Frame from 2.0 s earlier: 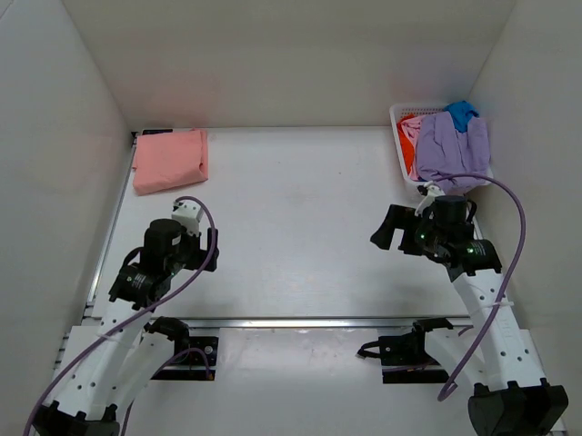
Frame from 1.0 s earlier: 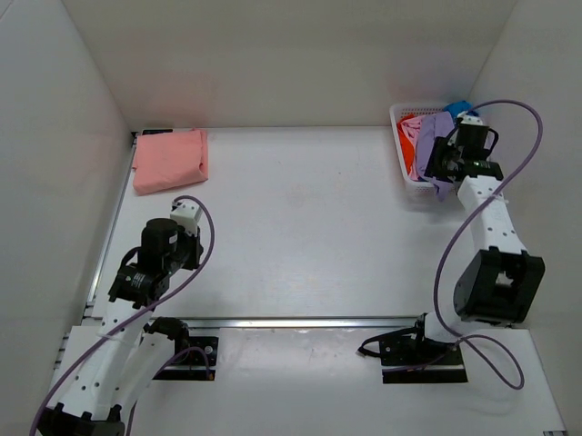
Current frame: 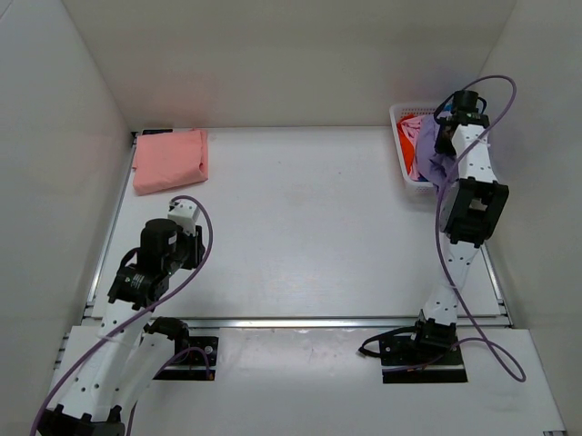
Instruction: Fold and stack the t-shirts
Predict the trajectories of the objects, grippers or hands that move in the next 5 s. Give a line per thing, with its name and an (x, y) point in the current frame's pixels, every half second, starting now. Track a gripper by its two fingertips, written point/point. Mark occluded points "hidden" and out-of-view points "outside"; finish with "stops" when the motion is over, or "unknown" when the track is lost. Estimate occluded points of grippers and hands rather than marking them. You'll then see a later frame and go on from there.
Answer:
purple t-shirt: (450, 153) (448, 147) (415, 185) (331, 235) (326, 235) stops
robot's left gripper: (195, 246)/(204, 248) (198, 246)/(201, 247) (197, 246)/(202, 247) (197, 246)/(205, 248) (215, 237)/(221, 238) (288, 240)/(292, 239) (294, 245)/(298, 243) (256, 244)/(260, 242) (270, 270)/(277, 267) (291, 263)/(297, 254) (301, 266)/(305, 256)
robot's right gripper: (441, 154)/(444, 154) (455, 109)/(459, 110) (416, 99)/(420, 98) (300, 188)/(324, 179) (360, 215)/(377, 215) (369, 238)/(386, 242) (363, 248)/(366, 248) (300, 277)/(302, 277) (305, 265)/(307, 265) (298, 262)/(300, 262) (300, 261)/(302, 261)

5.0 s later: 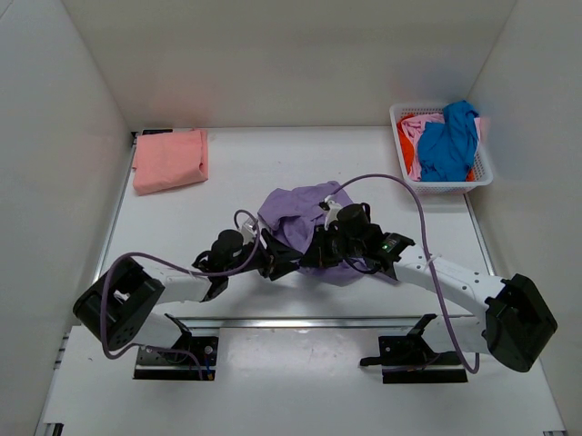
purple t-shirt: (326, 235) (325, 235) (312, 235) (306, 235) (305, 233) (300, 224) (297, 237) (297, 240) (297, 240) (295, 232) (274, 167)
robot's left gripper: (299, 266)/(303, 256) (312, 258)/(312, 258) (242, 184)/(242, 184) (233, 200)/(233, 200) (226, 191)/(226, 191) (185, 153)/(185, 153) (184, 175)/(184, 175) (192, 186)/(192, 186) (196, 188)/(196, 188) (198, 177)/(198, 177) (141, 75)/(141, 75)
robot's right gripper: (299, 262)/(301, 262) (305, 262)/(307, 261) (362, 243)/(376, 247) (382, 270)/(400, 277) (387, 262)/(389, 263) (433, 216)/(435, 217) (405, 186)/(425, 195) (345, 276)/(368, 277) (310, 300)/(337, 297) (318, 286)/(321, 286) (399, 137)/(402, 137)

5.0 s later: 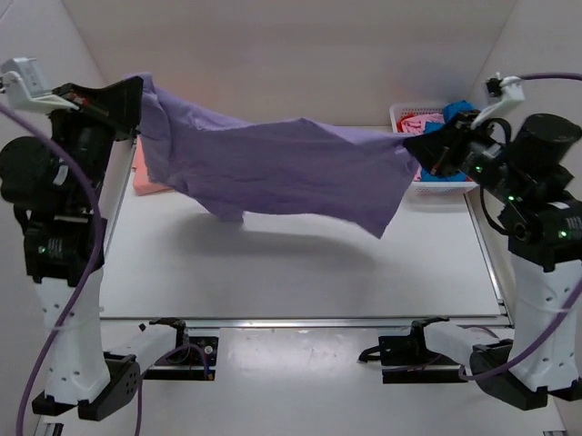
purple t-shirt: (273, 163) (260, 191) (285, 180) (287, 154) (298, 210) (298, 210) (298, 210) (298, 209) (282, 180) (278, 221) (277, 161)
robot's left gripper: (137, 75)/(137, 75) (149, 76)/(149, 76) (193, 90)/(193, 90) (196, 158)/(196, 158) (217, 232)/(227, 230) (212, 259)/(220, 257) (214, 280)/(225, 278) (219, 264)/(219, 264) (160, 122)/(160, 122) (200, 123)/(200, 123) (154, 60)/(154, 60)
robot's right gripper: (404, 138)/(406, 137) (383, 142)/(386, 142) (370, 114)/(373, 114) (380, 184)/(383, 185) (393, 248)/(395, 249) (390, 250)/(393, 251) (388, 250)/(390, 251) (387, 246)/(390, 247) (413, 170)/(416, 170) (389, 167)/(392, 167) (394, 95)/(396, 96)

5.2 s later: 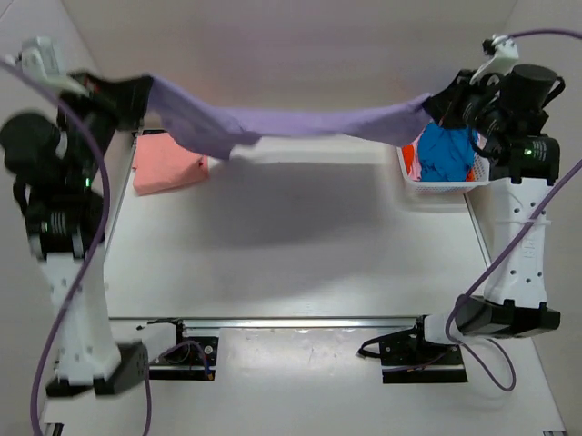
purple t-shirt: (277, 124) (286, 176) (292, 208) (295, 212) (295, 213) (295, 213) (296, 208) (295, 200) (293, 194) stops
robot's left gripper: (150, 75)/(150, 75) (219, 256)/(219, 256) (208, 252)/(208, 252) (203, 243)/(203, 243) (210, 259)/(210, 259) (211, 258)/(211, 258) (199, 222)/(199, 222) (202, 208)/(202, 208) (201, 180)/(201, 180) (199, 172)/(206, 167) (198, 199)/(206, 193)
robot's right gripper: (419, 105)/(422, 105) (384, 254)/(386, 255) (393, 267)/(395, 268) (394, 269)/(398, 271) (389, 273)/(398, 278) (391, 276)/(393, 278) (396, 277)/(399, 278) (398, 258)/(400, 260) (396, 237)/(398, 239) (395, 212)/(401, 214) (393, 235)/(404, 239)

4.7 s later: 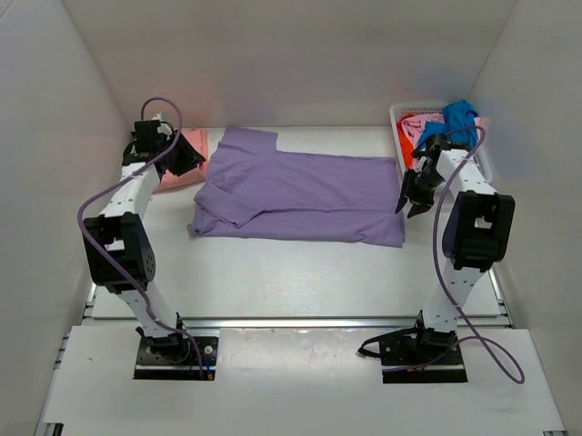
purple t-shirt: (293, 193) (293, 193) (293, 193) (293, 193) (294, 211) (297, 221) (298, 226) (296, 226) (289, 230) stops
robot's left gripper: (197, 165)/(204, 159) (198, 211)/(207, 205) (203, 227)/(212, 223) (212, 232)/(212, 232) (202, 244)/(202, 244) (202, 258)/(205, 258) (200, 238)/(206, 237) (209, 247)/(210, 247) (197, 256)/(197, 256) (199, 209)/(210, 209) (222, 169)/(235, 168)
robot's right gripper: (397, 212)/(408, 216) (392, 237)/(403, 241) (389, 236)/(397, 239) (389, 238)/(391, 238) (398, 259)/(401, 260) (407, 269)/(410, 270) (409, 250)/(418, 252) (376, 247)/(382, 248) (376, 245)/(382, 247) (373, 242)/(381, 244) (362, 215)/(382, 219)

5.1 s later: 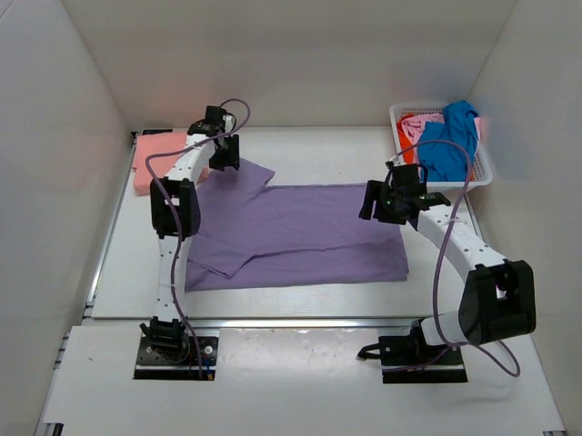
purple t-shirt: (287, 231) (287, 231) (287, 231) (287, 231) (287, 231) (288, 233) (288, 232) (288, 232) (287, 235) (288, 248) (288, 251)
robot's left gripper: (223, 170)/(236, 169) (216, 171)/(230, 169) (215, 170)/(230, 169) (216, 170)/(225, 170) (224, 171)/(224, 171) (223, 179)/(223, 179) (224, 173)/(224, 173) (225, 171)/(225, 171) (208, 179)/(208, 179) (199, 220)/(199, 220) (198, 245)/(198, 245)
robot's right gripper: (360, 215)/(382, 218) (353, 220)/(375, 222) (351, 219)/(372, 222) (349, 211)/(372, 214) (350, 192)/(372, 196) (358, 181)/(376, 188) (366, 184)/(381, 190) (371, 185)/(373, 186) (374, 190)/(376, 191) (381, 212)/(383, 213) (382, 225)/(386, 226)

